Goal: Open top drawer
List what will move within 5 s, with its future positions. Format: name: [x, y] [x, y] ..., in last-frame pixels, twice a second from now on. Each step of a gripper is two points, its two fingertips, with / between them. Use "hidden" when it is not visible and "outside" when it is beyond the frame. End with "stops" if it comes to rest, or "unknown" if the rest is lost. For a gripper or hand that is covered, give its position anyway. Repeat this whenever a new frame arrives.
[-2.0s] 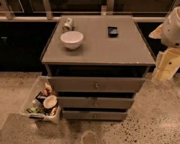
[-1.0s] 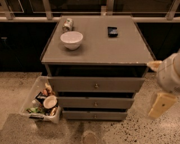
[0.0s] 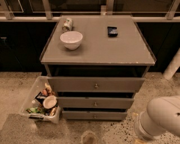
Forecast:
robot gripper with yellow fingers: [133, 114]/[133, 143] [131, 112]/[131, 143] [129, 111]/[129, 143] [119, 98]/[116, 140] [112, 88]/[110, 129] [113, 86]/[110, 124] [114, 81]/[110, 112] [112, 78]/[108, 109] [110, 76]/[106, 105] [109, 74]/[104, 102] [109, 75]/[105, 100]

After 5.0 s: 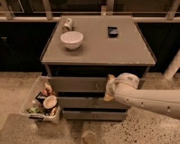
robot gripper with yellow fingers: [109, 75]/[105, 100] [108, 75]/[105, 93] [108, 75]/[106, 90] [108, 75]/[106, 90] [108, 76]/[106, 89] [107, 77]/[106, 89] [107, 78]/[105, 88] stops

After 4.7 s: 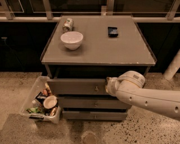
gray wooden drawer with metal knob: [96, 79] [96, 80] [96, 81] [97, 81] [96, 82] [96, 82] [96, 83] [96, 84] stops
robot gripper with yellow fingers: [107, 78]/[106, 88] [107, 79]/[106, 89] [107, 80]/[106, 90] [107, 81]/[106, 90] [107, 82]/[107, 91] [108, 83]/[107, 92] [108, 84]/[108, 92] [109, 85]/[108, 93] stops

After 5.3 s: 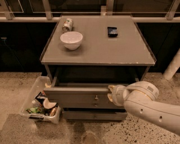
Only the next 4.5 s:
gray wooden drawer with metal knob: [96, 85] [96, 86] [96, 87] [96, 88] [96, 89] [96, 89] [96, 90] [97, 91] stops
robot gripper with yellow fingers: [108, 86]/[108, 95] [108, 88]/[108, 96] [109, 91]/[108, 99] [109, 91]/[109, 100] [110, 92]/[109, 101] [110, 93]/[109, 102] [110, 94]/[110, 103] [110, 103]/[109, 108] [114, 121]/[114, 126] [118, 135]/[118, 143]

